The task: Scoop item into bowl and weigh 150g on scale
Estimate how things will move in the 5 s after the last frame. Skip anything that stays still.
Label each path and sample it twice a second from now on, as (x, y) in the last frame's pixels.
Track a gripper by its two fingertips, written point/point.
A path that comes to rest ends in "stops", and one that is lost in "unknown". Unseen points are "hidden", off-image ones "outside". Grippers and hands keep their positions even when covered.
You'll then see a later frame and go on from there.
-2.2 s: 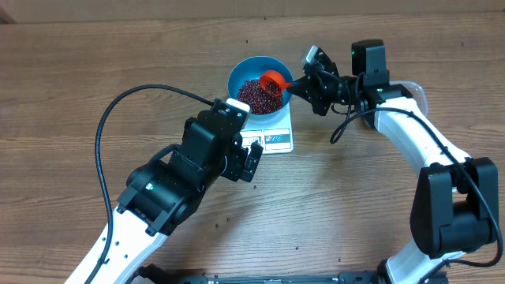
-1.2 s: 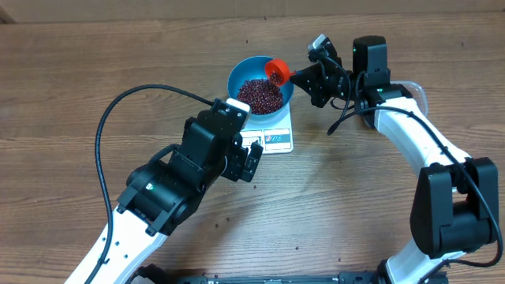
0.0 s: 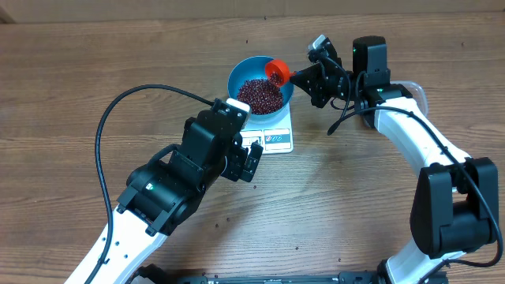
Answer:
red scoop with blue handle: (285, 74) (286, 81) (282, 85) (279, 87) (279, 88) (275, 92) (266, 90) (263, 86) (265, 84) stops
robot's right gripper: (294, 78)/(294, 77) (294, 84)/(294, 84) (288, 88)/(288, 88) (284, 89)/(284, 89) (284, 91)/(284, 91) (281, 95)/(281, 94) (271, 93)/(271, 93) (277, 85)/(277, 85) stops

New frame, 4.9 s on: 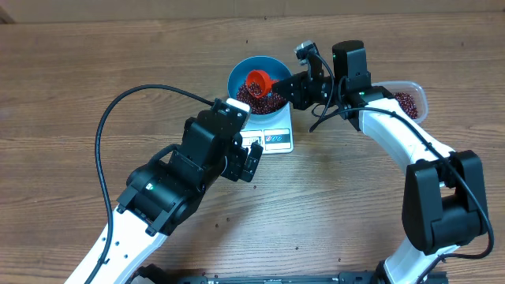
red scoop with blue handle: (267, 84) (271, 82) (273, 79) (273, 80) (271, 84) (270, 84) (272, 84) (273, 84) (273, 86) (271, 89) (281, 84)
robot's right gripper: (276, 86)/(276, 86) (279, 84)/(279, 84) (282, 83)/(282, 83) (281, 84)/(281, 84) (279, 87)/(279, 87) (278, 87)/(278, 87) (280, 86)/(280, 86) (282, 86)/(282, 86) (281, 88)/(281, 88) (279, 91)/(279, 91) (290, 90)/(290, 90)

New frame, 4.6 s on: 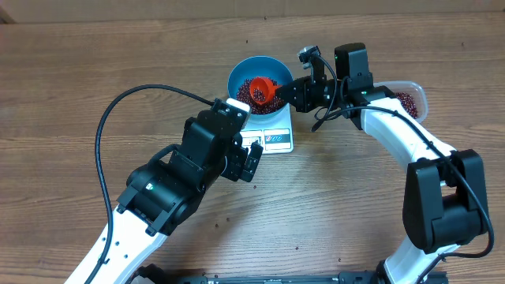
red scoop with blue handle: (271, 90) (284, 83) (330, 80) (374, 90) (402, 106) hidden hidden (418, 87) (394, 94) (397, 106) (401, 113)
robot's right gripper: (279, 92)/(279, 92) (293, 88)/(293, 88) (346, 80)/(346, 80) (397, 95)/(397, 95) (418, 109)/(418, 109) (403, 107)/(403, 107) (416, 94)/(416, 94) (412, 96)/(412, 96) (397, 93)/(397, 93) (398, 97)/(398, 97) (405, 110)/(405, 111)

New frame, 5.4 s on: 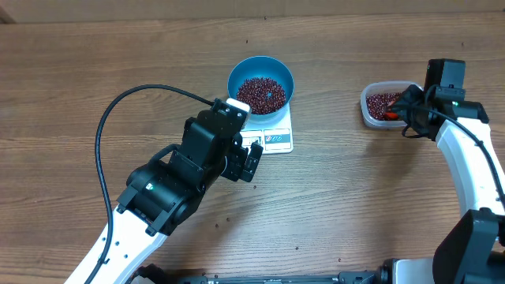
robot's right gripper: (398, 104)/(413, 116) (392, 109)/(414, 127) (387, 116)/(418, 140) (389, 122)/(422, 145) (377, 121)/(413, 135) (393, 123)/(436, 136) stops

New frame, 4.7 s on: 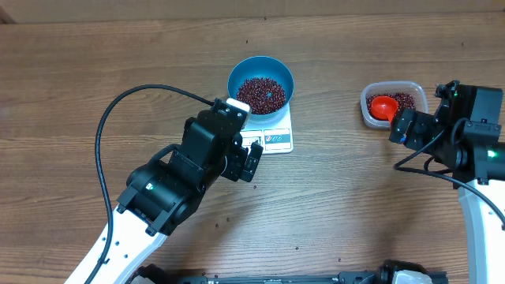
robot's left gripper: (212, 127)/(255, 145) (210, 138)/(252, 156) (202, 148)/(244, 166) (181, 157)/(222, 169) (173, 153)/(214, 169) (153, 156)/(195, 166) (142, 166)/(183, 166) (139, 166)/(181, 167) (135, 166)/(177, 166) stops

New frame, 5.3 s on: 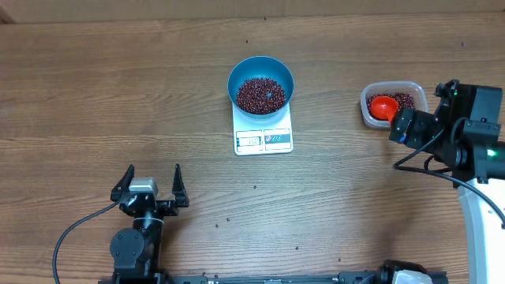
robot's right gripper: (395, 121)/(439, 133) (396, 104)/(439, 112) (377, 119)/(418, 118) (383, 125)/(428, 121) (376, 146)/(420, 145) (377, 155)/(419, 159) stops

